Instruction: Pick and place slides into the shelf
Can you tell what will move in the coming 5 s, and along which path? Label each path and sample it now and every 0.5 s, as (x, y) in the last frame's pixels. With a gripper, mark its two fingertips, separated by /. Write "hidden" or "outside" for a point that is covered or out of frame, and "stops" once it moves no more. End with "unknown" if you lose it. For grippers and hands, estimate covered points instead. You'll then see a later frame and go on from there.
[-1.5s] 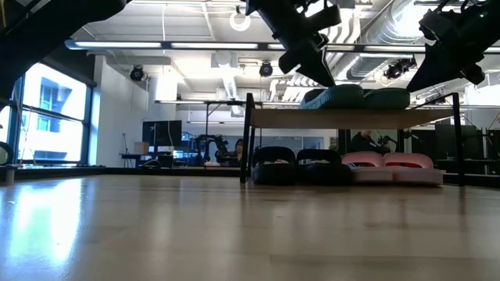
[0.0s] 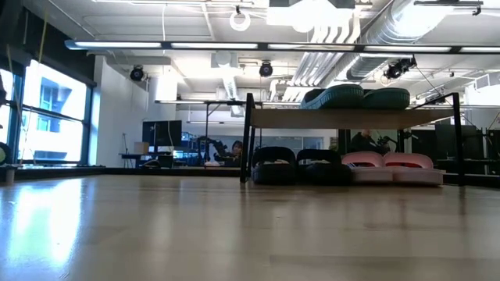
robot's left gripper: outside outside outside outside outside (119, 21)/(119, 21) (129, 44)/(129, 44) (134, 72)/(134, 72) (134, 93)/(134, 93) stops
robot's right gripper: outside outside outside outside outside outside outside outside (396, 28)/(396, 28) (388, 63)/(388, 63) (388, 71)/(388, 71)

